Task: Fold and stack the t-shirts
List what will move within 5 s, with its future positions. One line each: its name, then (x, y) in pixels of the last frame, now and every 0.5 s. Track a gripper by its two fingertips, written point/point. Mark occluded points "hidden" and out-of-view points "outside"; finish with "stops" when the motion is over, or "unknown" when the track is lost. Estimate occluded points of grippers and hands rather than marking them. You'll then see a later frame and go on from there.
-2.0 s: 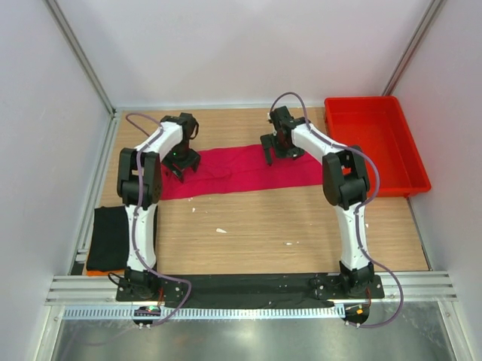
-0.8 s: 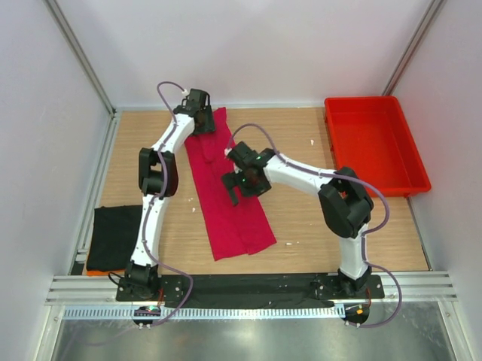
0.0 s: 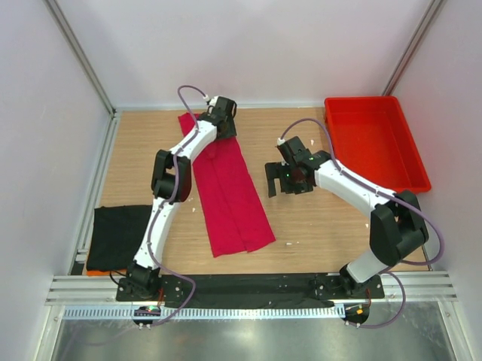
crimson t-shirt: (228, 189) (240, 193) stops
robot's left gripper: (217, 139)/(231, 136) (247, 145)/(263, 144) (219, 131)/(236, 130) (193, 204)/(210, 203) (192, 212)/(208, 210) (198, 231)/(209, 228) (199, 252)/(208, 247) (199, 263)/(208, 257) (196, 251)/(206, 245) (203, 251)/(210, 247) (204, 252)/(212, 248)
robot's right gripper: (270, 195)/(295, 193) (273, 203)/(296, 201) (274, 215)/(295, 218) (257, 191)/(274, 194) (241, 175)/(258, 176) (248, 174)/(272, 171) (267, 242)/(285, 243) (265, 253)/(277, 257) (261, 254)/(270, 258) stops

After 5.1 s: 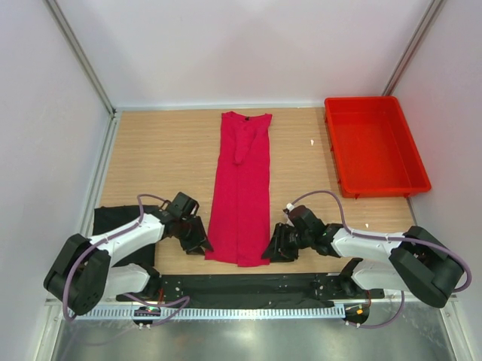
crimson t-shirt: (240, 193) (242, 188) (243, 167) (243, 162) (243, 160) stops
robot's left gripper: (205, 253)/(211, 249) (214, 241)/(214, 241) (225, 186)/(225, 186) (223, 169)/(223, 169) (221, 165)/(221, 165) (211, 152)/(217, 149) (210, 175)/(217, 172) (215, 158)/(221, 157) (216, 160)/(222, 158) (220, 158)/(224, 157) (220, 157)/(220, 157)
robot's right gripper: (262, 257)/(268, 260) (266, 249)/(266, 249) (265, 187)/(265, 187) (269, 172)/(269, 172) (268, 168)/(268, 168) (270, 148)/(279, 153) (272, 179)/(283, 185) (269, 171)/(277, 175) (268, 164)/(273, 167) (268, 159)/(270, 160) (269, 161)/(269, 161)

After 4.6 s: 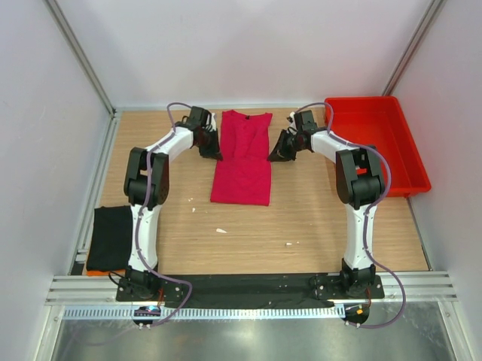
robot's left gripper: (222, 158)/(222, 158) (219, 155)/(219, 155) (210, 147)/(215, 145) (203, 178)/(209, 176) (209, 194)/(214, 192) (214, 200)/(214, 199) (214, 206)/(219, 204) (213, 216)/(219, 211) stops
robot's right gripper: (268, 160)/(269, 160) (269, 161)/(269, 161) (268, 150)/(273, 152) (270, 182)/(283, 188) (260, 203)/(269, 209) (265, 204)/(268, 205) (272, 163)/(285, 169) (274, 192)/(287, 198) (269, 205)/(279, 214) (270, 201)/(278, 210) (267, 201)/(275, 210)

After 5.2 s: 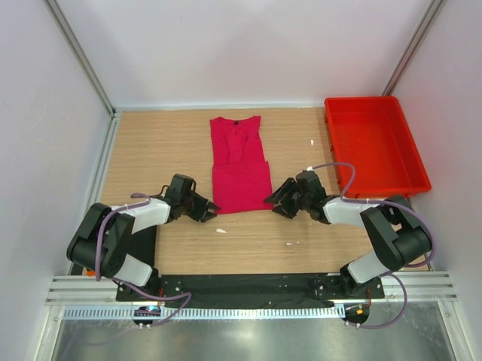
crimson t-shirt: (240, 165) (240, 165) (244, 179) (245, 202) (243, 186) (243, 181) (243, 175) (249, 172) (249, 172) (250, 174) (251, 178)
robot's left gripper: (215, 214)/(217, 208) (216, 210)/(216, 210) (217, 219)/(217, 219) (212, 238)/(212, 238) (211, 187)/(211, 187) (219, 156)/(219, 156) (226, 145)/(226, 145) (227, 135)/(232, 133) (218, 143)/(225, 141) (226, 192)/(229, 190) (221, 163)/(228, 160)
robot's right gripper: (265, 201)/(273, 209) (268, 207)/(268, 207) (270, 225)/(270, 225) (276, 248)/(276, 248) (271, 202)/(271, 202) (268, 176)/(268, 176) (270, 167)/(270, 167) (283, 149)/(289, 154) (281, 142)/(294, 149) (282, 172)/(295, 180) (279, 164)/(292, 171)

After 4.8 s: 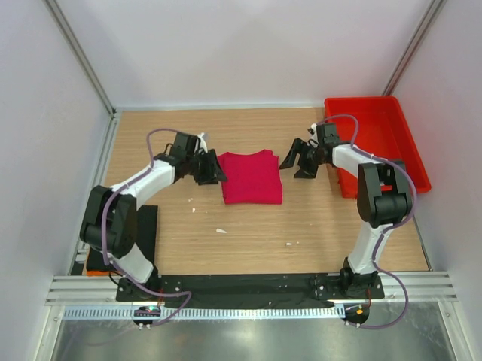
robot's left gripper: (219, 181)/(227, 179) (221, 159)/(227, 157) (223, 161)/(229, 160) (225, 159)/(231, 158) (225, 158)/(231, 157) (228, 154)/(233, 153) (230, 156)/(233, 155) (233, 151)/(233, 151) stops
robot's right gripper: (280, 168)/(294, 176) (278, 158)/(288, 164) (276, 159)/(285, 164) (271, 155)/(279, 159) (270, 156)/(279, 160) (271, 158)/(278, 161) (271, 159)/(277, 162) (275, 161)/(280, 164) (273, 162)/(281, 166) (274, 161)/(282, 166) (276, 163)/(276, 163)

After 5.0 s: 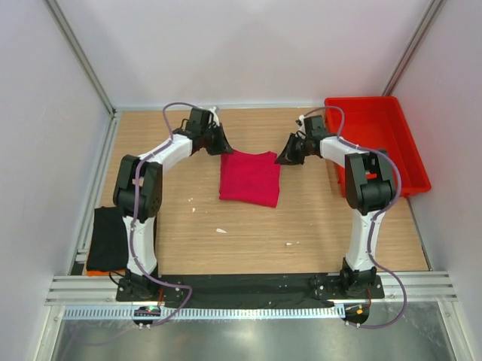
crimson t-shirt: (250, 178) (248, 177) (247, 177) (248, 165) (247, 159) (247, 158) (247, 158) (248, 157) (246, 161) (227, 172) (200, 184)
robot's left gripper: (233, 151)/(233, 151) (224, 149)/(224, 149) (218, 153)/(218, 153) (220, 137)/(220, 137) (217, 140)/(220, 139) (199, 132)/(211, 126) (211, 149)/(222, 143) (222, 147)/(226, 145) (223, 150)/(223, 150) (197, 156)/(197, 156) (174, 164)/(174, 164)
robot's right gripper: (276, 163)/(276, 163) (274, 156)/(274, 156) (273, 156)/(273, 156) (271, 138)/(271, 138) (269, 132)/(275, 134) (284, 131)/(304, 139) (288, 153)/(310, 161) (288, 156)/(309, 164) (286, 163)/(307, 171) (269, 175)/(291, 180) (264, 179)/(286, 183)

